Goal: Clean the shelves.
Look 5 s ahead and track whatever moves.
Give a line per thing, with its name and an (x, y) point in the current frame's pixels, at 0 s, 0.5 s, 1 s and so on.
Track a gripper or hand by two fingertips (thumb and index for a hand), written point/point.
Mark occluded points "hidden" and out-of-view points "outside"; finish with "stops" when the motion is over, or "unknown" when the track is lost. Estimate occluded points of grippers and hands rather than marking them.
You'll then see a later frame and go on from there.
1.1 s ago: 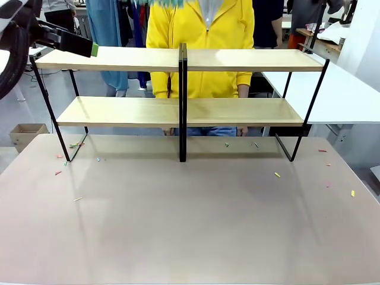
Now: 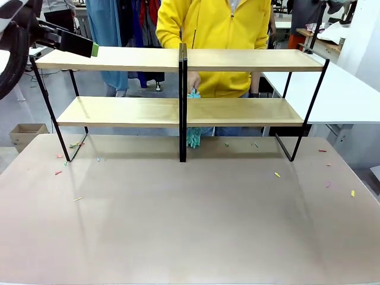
teal microfiber duster: hidden (284, 1) hidden hidden hidden hidden hidden hidden (341, 56) (331, 95) (312, 154)
teal microfiber duster: (194, 118) (220, 122) (254, 122) (268, 121) (267, 115) (226, 117) (188, 123) hidden hidden hidden (189, 128)
small green paper scrap: (227, 144) (227, 144) hidden hidden (291, 145) (291, 145) (291, 145) (291, 145) (291, 145) hidden hidden
thin pale paper scrap: (256, 145) (256, 145) hidden hidden (284, 142) (284, 142) (284, 142) (284, 142) (284, 142) hidden hidden
hand on the left: (195, 90)/(190, 93) (222, 95)/(218, 100) (245, 95)/(241, 99) (256, 92)/(252, 97) (249, 85)/(246, 90) (210, 94)/(206, 99) (175, 115)/(171, 120) (172, 132)/(168, 137) (171, 131)/(168, 136) (177, 127)/(174, 132) (186, 121)/(182, 127)
hand on the right: (248, 122)/(251, 128) (250, 119)/(252, 126) outside outside outside outside (242, 126)/(243, 131) (240, 130)/(242, 135) (242, 127)/(240, 132) (247, 124)/(245, 130) (252, 122)/(250, 129)
robot's left gripper: (99, 51)/(62, 36) (99, 51)/(62, 36) (99, 51)/(62, 35) (99, 51)/(62, 36) (99, 51)/(62, 36) (99, 51)/(62, 36) (99, 51)/(62, 36) (99, 51)/(62, 36) (102, 55)/(66, 42) (81, 104)/(67, 112) outside

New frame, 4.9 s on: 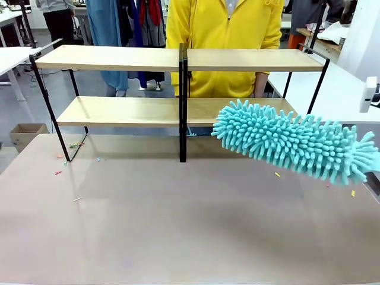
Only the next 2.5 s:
teal microfiber duster: (318, 147) (289, 183) (286, 190) (289, 203) (290, 211) (290, 212)
hand on the right: (252, 122)/(251, 128) (250, 124)/(246, 130) (248, 125)/(244, 131) stops
robot's left gripper: (7, 116)/(10, 142) outside/(2, 151) outside stops
robot's right gripper: outside (345, 203)/(346, 202) (323, 210)/(323, 208) (337, 198)/(339, 185) outside (379, 130)/outside

